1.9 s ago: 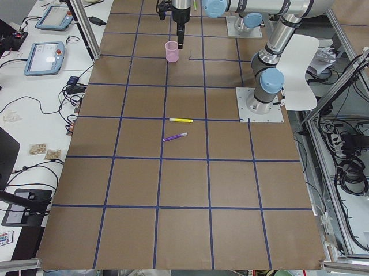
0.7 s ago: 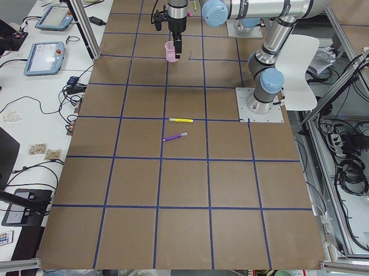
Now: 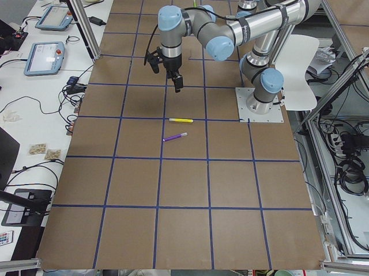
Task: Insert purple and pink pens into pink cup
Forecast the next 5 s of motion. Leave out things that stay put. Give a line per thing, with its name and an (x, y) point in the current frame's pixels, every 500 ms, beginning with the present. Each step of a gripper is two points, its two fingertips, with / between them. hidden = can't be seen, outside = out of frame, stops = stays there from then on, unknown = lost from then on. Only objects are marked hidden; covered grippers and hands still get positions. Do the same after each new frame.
purple pen: (175, 137) (175, 137) (175, 137) (175, 137) (175, 137) (175, 136) (173, 135) (172, 133) (169, 128) (163, 117) (161, 111)
pink pen: hidden hidden hidden (184, 12) (184, 12) (184, 11) (181, 8) (178, 5) (174, 5) (166, 12) (165, 19)
left gripper: (178, 93)/(181, 88) (174, 109)/(177, 105) (171, 125)/(173, 121) (167, 141)/(169, 138) (168, 144)/(168, 138) (168, 144)/(167, 138) (166, 142)/(165, 136) (164, 139)/(163, 134) (160, 134)/(160, 130) (154, 121)/(154, 117) (151, 115)/(151, 111)
right gripper: outside outside outside (184, 14)/(189, 12) (186, 15)/(189, 13) (187, 14)/(188, 12) (184, 11)/(186, 10) (182, 9)/(184, 8) (178, 9)/(181, 7) (171, 14)/(173, 14) (169, 20)/(171, 20)

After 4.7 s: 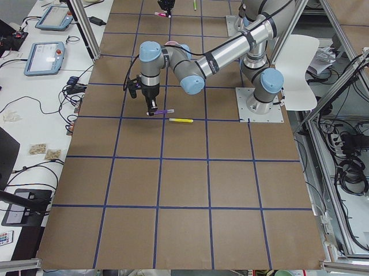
purple pen: (161, 112) (160, 111) (160, 110) (159, 109) (158, 108) (158, 107) (156, 106) (151, 88) (145, 68) (152, 53) (158, 42)
pink pen: (163, 15) (166, 22) (170, 29) (173, 37) hidden hidden hidden hidden hidden hidden (171, 48)
left gripper: (151, 116)/(152, 112) (150, 114)/(151, 111) (150, 113)/(150, 109) (149, 112)/(150, 108) (149, 111)/(149, 107) (148, 110)/(148, 107) (147, 109)/(147, 105) (141, 89)/(142, 86) (136, 68)/(137, 65) (143, 51)/(144, 49) (149, 40)/(150, 38)
right gripper: (168, 17)/(170, 16) (170, 23)/(172, 22) (171, 29)/(174, 29) (173, 35)/(175, 35) (171, 36)/(177, 36) (169, 37)/(178, 36) (161, 34)/(174, 33) outside outside outside outside

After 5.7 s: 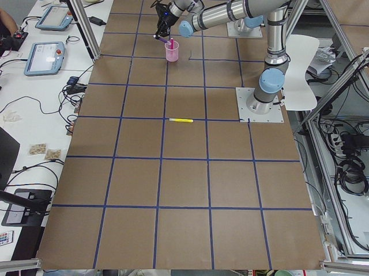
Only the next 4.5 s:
purple pen: (164, 40) (166, 43) (168, 46) (169, 49) stops
left gripper: (156, 39)/(157, 36) (159, 41)/(160, 38) (162, 43)/(162, 40) (164, 45)/(165, 42) (164, 43)/(165, 40) (164, 42)/(165, 38) (164, 46)/(165, 42) (165, 50)/(165, 45) (172, 52)/(172, 48) (179, 52)/(179, 49)

